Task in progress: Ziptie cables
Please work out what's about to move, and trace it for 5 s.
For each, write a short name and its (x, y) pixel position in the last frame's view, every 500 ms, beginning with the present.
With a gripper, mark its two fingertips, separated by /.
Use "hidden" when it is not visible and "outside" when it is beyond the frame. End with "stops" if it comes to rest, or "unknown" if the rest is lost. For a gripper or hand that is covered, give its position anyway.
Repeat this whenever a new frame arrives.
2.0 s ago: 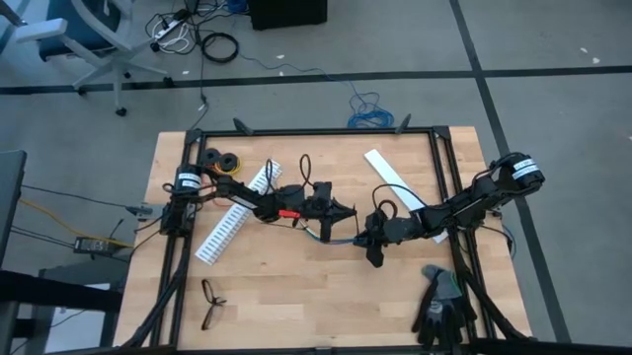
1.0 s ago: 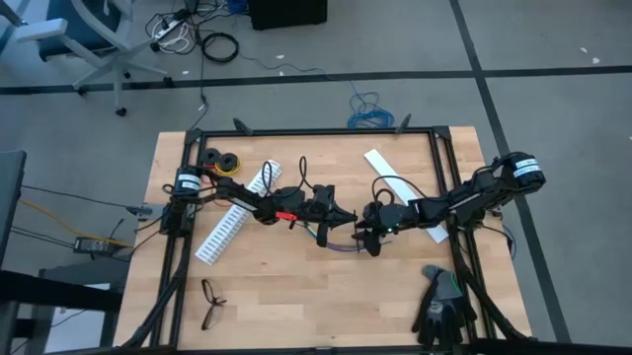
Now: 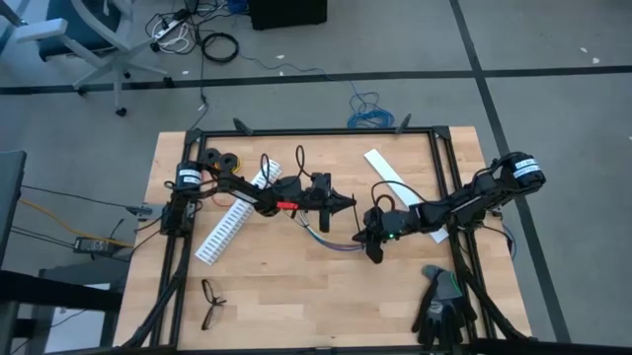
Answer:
black zip tie: (287, 214) (288, 214) (290, 212) (291, 212) (291, 212) (288, 214) (279, 223) (276, 223) (285, 216) (287, 216) (292, 215)
robot's left gripper: (355, 200)/(355, 200) (354, 192)/(354, 192) (352, 179)/(352, 179) (352, 185)/(352, 185) (354, 199)/(353, 204) (347, 198)/(348, 204) (318, 192)/(320, 198) (280, 175)/(284, 180) (263, 188)/(267, 193) (265, 200)/(267, 206) (253, 194)/(256, 199)
robot's right gripper: (353, 240)/(353, 240) (356, 246)/(357, 246) (360, 248)/(360, 248) (356, 249)/(356, 249) (353, 251)/(354, 245) (351, 245)/(352, 239) (359, 224)/(360, 218) (366, 217)/(368, 211) stops

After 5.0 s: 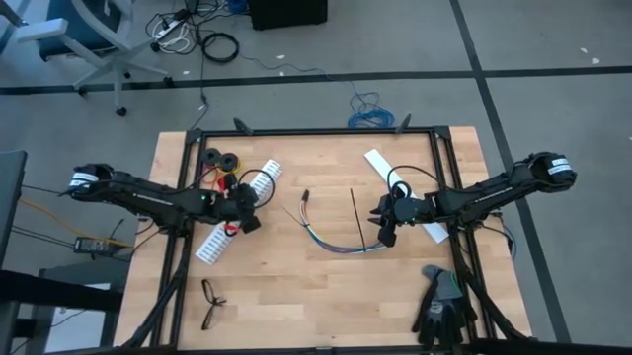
white slotted cable duct: (238, 212) (232, 207) (228, 205) (230, 205) (230, 205) (230, 205) (230, 205) (230, 205) (230, 205) (253, 203) (276, 201)
robot's left gripper: (253, 194)/(256, 199) (247, 192)/(250, 197) (245, 190)/(246, 190) (271, 183)/(271, 183) (251, 188)/(251, 188) (261, 195)/(268, 202) (250, 198)/(258, 205) (246, 206)/(253, 213) (242, 196)/(249, 204) (224, 199)/(231, 205) (243, 199)/(243, 199)

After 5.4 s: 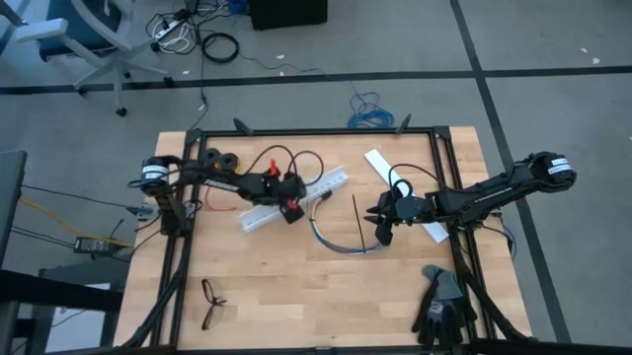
white slotted cable duct: (294, 199) (298, 190) stops
black zip tie: (301, 207) (305, 205) (307, 204) (306, 205) (304, 204) (302, 199) (302, 194) (315, 195) (325, 190) (329, 194) (330, 198)
robot's left gripper: (291, 195)/(292, 195) (293, 175)/(297, 181) (298, 157)/(302, 165) (311, 182)/(314, 191) (313, 219)/(315, 229) (317, 217)/(316, 227) (318, 215)/(318, 224) (323, 213)/(321, 222) (325, 199)/(319, 206) (330, 200)/(323, 206) (334, 208)/(327, 211)
robot's right gripper: (364, 218)/(366, 212) (364, 218)/(366, 212) (366, 214)/(368, 208) (383, 212)/(385, 207) (384, 240)/(385, 234) (367, 254)/(368, 248) (359, 258)/(359, 252) (366, 254)/(366, 253) (371, 256)/(371, 256) (366, 256)/(366, 256) (365, 256)/(365, 256)

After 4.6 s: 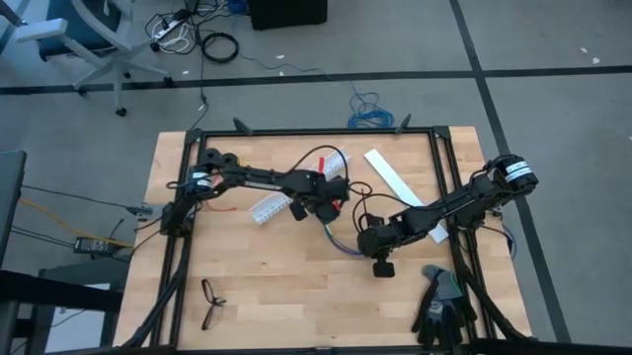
multicolored wire bundle: (340, 241) (340, 241) (340, 242) (340, 242) (346, 231) (346, 206) (341, 188) (329, 185) (321, 187) (315, 189) (310, 189)
black zip tie: (366, 221) (366, 221) (366, 220) (367, 219) (372, 207) (372, 176) (359, 152) (347, 147) (338, 135) (331, 130) (330, 132)
black zip tie: (330, 196) (330, 198) (330, 200) (330, 202) (331, 196) (323, 187) (314, 186) (304, 193) (297, 201) (292, 207) (286, 209)
robot's left gripper: (327, 197)/(320, 201) (331, 207)/(324, 210) (329, 207)/(322, 210) (325, 208)/(319, 211) (326, 194)/(326, 194) (318, 185)/(318, 185) (301, 175)/(301, 175) (291, 182)/(291, 182) (290, 183)/(290, 184) (289, 198)/(290, 198) (284, 202)/(284, 202)
robot's right gripper: (366, 256)/(366, 256) (364, 257)/(364, 257) (364, 256)/(364, 256) (363, 256)/(363, 256) (370, 247)/(370, 247) (373, 203)/(373, 203) (357, 164)/(357, 164) (339, 160)/(339, 160) (330, 153)/(330, 153) (324, 154)/(324, 154) (323, 157)/(323, 154)

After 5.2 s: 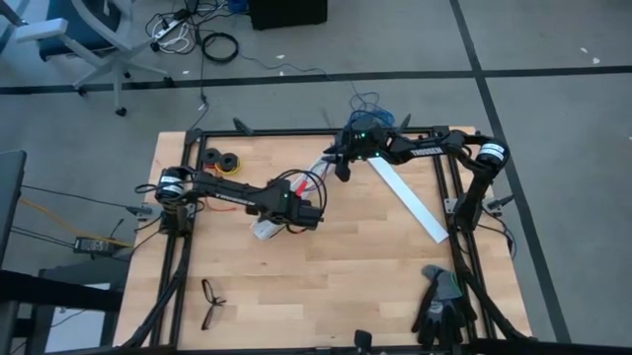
black zip tie: (330, 133) (326, 150) (322, 153) stops
black zip tie: (284, 209) (285, 215) (302, 236) (300, 240) (293, 235) (283, 224) (273, 214) stops
robot's left gripper: (278, 202)/(279, 202) (272, 210)/(272, 210) (273, 214)/(279, 215) (277, 211)/(286, 212) (261, 194)/(272, 195) (250, 220)/(260, 221) (237, 228)/(245, 230) (238, 223)/(242, 224) (245, 223)/(247, 226) (246, 228)/(251, 234) (242, 220)/(248, 230)
robot's right gripper: (322, 158)/(323, 153) (321, 162)/(323, 155) (319, 168)/(320, 161) (325, 173)/(325, 167) (338, 168)/(338, 163) (362, 185)/(362, 181) (356, 203)/(356, 198) (352, 203)/(352, 198) (351, 199)/(352, 194) stops

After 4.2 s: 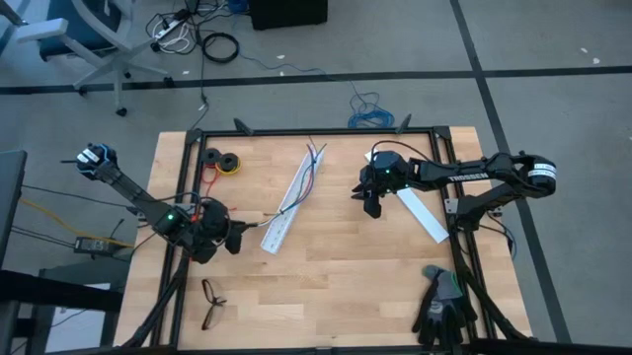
black zip tie: (319, 153) (319, 153) (319, 153) (319, 153) (317, 150) (303, 145) (298, 141) (302, 139) (307, 143) (301, 146) (298, 148)
black zip tie: (273, 213) (273, 213) (273, 213) (273, 213) (285, 177) (296, 181) (299, 185) (300, 187) (297, 190) (294, 194) (293, 195)
robot's left gripper: (245, 223)/(248, 226) (243, 225)/(250, 233) (243, 219)/(249, 229) (255, 221)/(259, 232) (257, 221)/(258, 223) (276, 233)/(278, 235) (279, 235)/(281, 236) (285, 234)/(287, 235) (278, 241)/(280, 241) stops
robot's right gripper: (351, 197)/(352, 192) (351, 197)/(352, 192) (349, 195)/(350, 191) (349, 195)/(350, 190) (349, 194)/(350, 190) (349, 195)/(350, 190) (333, 225)/(333, 224) (313, 239)/(313, 239) (292, 237)/(292, 237) (289, 243)/(289, 243) (289, 244)/(289, 244)

